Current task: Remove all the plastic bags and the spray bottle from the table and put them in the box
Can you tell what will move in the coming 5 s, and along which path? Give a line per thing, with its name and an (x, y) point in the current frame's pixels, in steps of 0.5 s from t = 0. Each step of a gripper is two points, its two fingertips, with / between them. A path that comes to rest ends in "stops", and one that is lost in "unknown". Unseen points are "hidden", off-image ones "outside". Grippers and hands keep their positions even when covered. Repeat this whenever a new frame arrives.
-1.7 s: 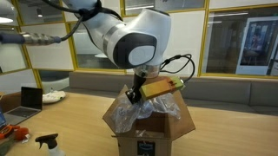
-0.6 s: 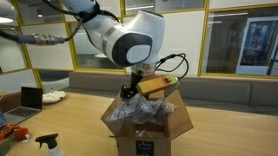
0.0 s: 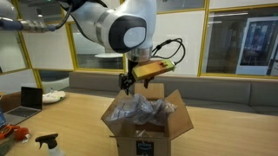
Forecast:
gripper: (145, 88)/(128, 94) (139, 78)/(120, 83) (116, 81)/(97, 83) (97, 87)/(80, 87) (81, 100)/(66, 98) (63, 119)/(51, 115) (55, 131)/(48, 126) (53, 136)/(52, 128) (52, 143)/(53, 132) (51, 147)/(56, 134) (52, 150)/(58, 136)

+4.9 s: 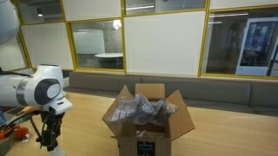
clear plastic bag: (142, 110) (142, 110) (142, 110) (142, 110) (142, 110) (142, 110) (143, 110) (144, 110) (149, 112) (146, 115) (145, 117)
spray bottle with yellow label: (55, 153) (55, 153) (55, 153) (55, 153) (61, 152) (75, 142) (87, 119) (98, 93) (111, 78) (121, 71) (136, 83)
open cardboard box: (147, 127) (147, 127) (147, 127) (147, 127) (147, 127) (147, 127) (148, 128) (149, 128) (153, 128) (149, 128) (149, 128)
gripper: (52, 149)/(58, 135) (51, 151)/(58, 136) (49, 151)/(57, 137) (51, 150)/(55, 142) (54, 146)/(56, 141) (70, 133)/(70, 128) (84, 106)/(83, 103) (93, 79)/(91, 78) (107, 63)/(104, 62) (116, 53)/(113, 53) (132, 64)/(129, 64)

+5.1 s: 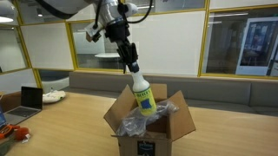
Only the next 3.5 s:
clear plastic bag: (144, 118) (140, 139) (144, 146) (148, 149) (150, 149) stops
spray bottle with yellow label: (141, 90) (150, 124) (150, 139) (160, 152) (155, 154) stops
open cardboard box: (148, 128) (151, 132) (152, 134) (153, 137) (155, 137) stops
gripper: (137, 72)/(134, 71) (149, 108)/(144, 106) (151, 129)/(145, 127) (154, 133)/(143, 130) (160, 129)/(144, 124) (164, 108)/(145, 108) (157, 79)/(134, 83) (140, 70)/(110, 72)

